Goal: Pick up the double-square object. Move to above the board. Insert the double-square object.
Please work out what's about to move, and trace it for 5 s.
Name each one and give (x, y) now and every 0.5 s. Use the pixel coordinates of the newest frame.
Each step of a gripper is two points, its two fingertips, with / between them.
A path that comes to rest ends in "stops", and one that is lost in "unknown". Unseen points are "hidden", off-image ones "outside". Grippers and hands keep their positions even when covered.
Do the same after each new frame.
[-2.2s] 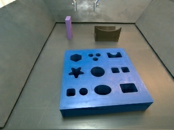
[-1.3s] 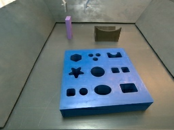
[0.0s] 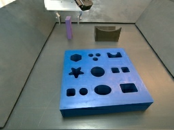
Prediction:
purple double-square peg: (69, 27) (70, 27) (70, 27) (70, 25) (71, 17) (72, 6) (73, 1) hidden hidden hidden hidden
gripper: (78, 25)/(62, 25) (74, 25)/(67, 25) (74, 25)/(67, 25) (74, 24)/(67, 24) (76, 14)/(68, 14) outside outside outside outside outside outside

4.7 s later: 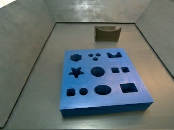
purple double-square peg: hidden hidden hidden hidden (87, 1) (88, 2) (92, 7) (96, 11) (105, 26) (114, 37) (122, 44)
gripper: outside outside outside outside outside outside (97, 1)/outside (103, 9)/(97, 4) (111, 25)/(106, 19) (119, 41)/(115, 34) (127, 47)/(123, 40)

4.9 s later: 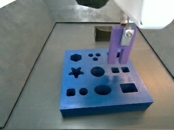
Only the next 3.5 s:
purple double-square peg: (122, 44) (120, 44) (125, 51) (127, 52) (129, 53) (128, 55) (126, 55) (123, 61)
gripper: (125, 45)/(121, 39) (125, 47)/(121, 40) (129, 55)/(125, 46) (136, 56)/(131, 48) (136, 56)/(130, 48) (133, 59)/(128, 51) (130, 59)/(125, 51) (127, 64)/(123, 56)

